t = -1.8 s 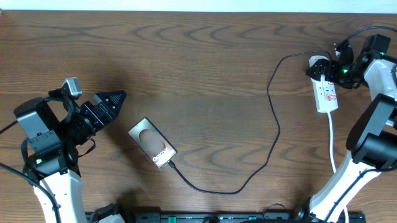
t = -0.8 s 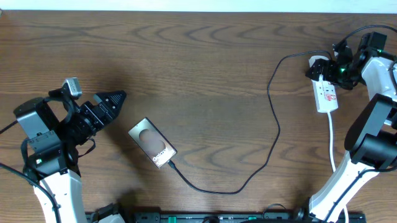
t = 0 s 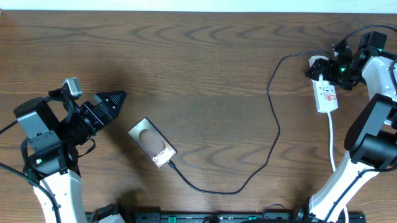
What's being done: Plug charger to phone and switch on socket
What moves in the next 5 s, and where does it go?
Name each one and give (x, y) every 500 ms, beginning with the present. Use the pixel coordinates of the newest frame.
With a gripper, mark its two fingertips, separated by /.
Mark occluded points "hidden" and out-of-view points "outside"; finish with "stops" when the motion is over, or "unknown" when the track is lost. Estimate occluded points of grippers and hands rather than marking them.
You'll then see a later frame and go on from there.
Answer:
robot's left gripper: (112, 103)/(124, 93) (112, 103)/(124, 93) (112, 104)/(125, 93) (112, 104)/(125, 93) (112, 104)/(125, 93) (112, 104)/(124, 93) (112, 104)/(124, 93) (112, 104)/(125, 94) (111, 114)/(135, 107) (77, 115)/(105, 106) (88, 127)/(113, 118)
robot's right gripper: (306, 74)/(329, 81) (307, 72)/(328, 80) (307, 72)/(328, 80) (307, 74)/(328, 81) (307, 75)/(328, 83) (320, 75)/(346, 89) (357, 50)/(388, 70) stops

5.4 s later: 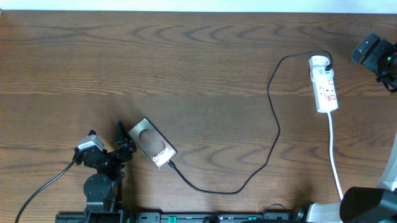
robot's right gripper: (357, 50)/(388, 71) (357, 50)/(388, 71) (357, 50)/(388, 71) (357, 50)/(388, 71) (358, 49)/(389, 70) (330, 33)/(362, 47) (318, 89)/(351, 95) (301, 121)/(331, 127) (298, 124)/(329, 129) (295, 126)/(331, 127) (295, 127)/(331, 127)

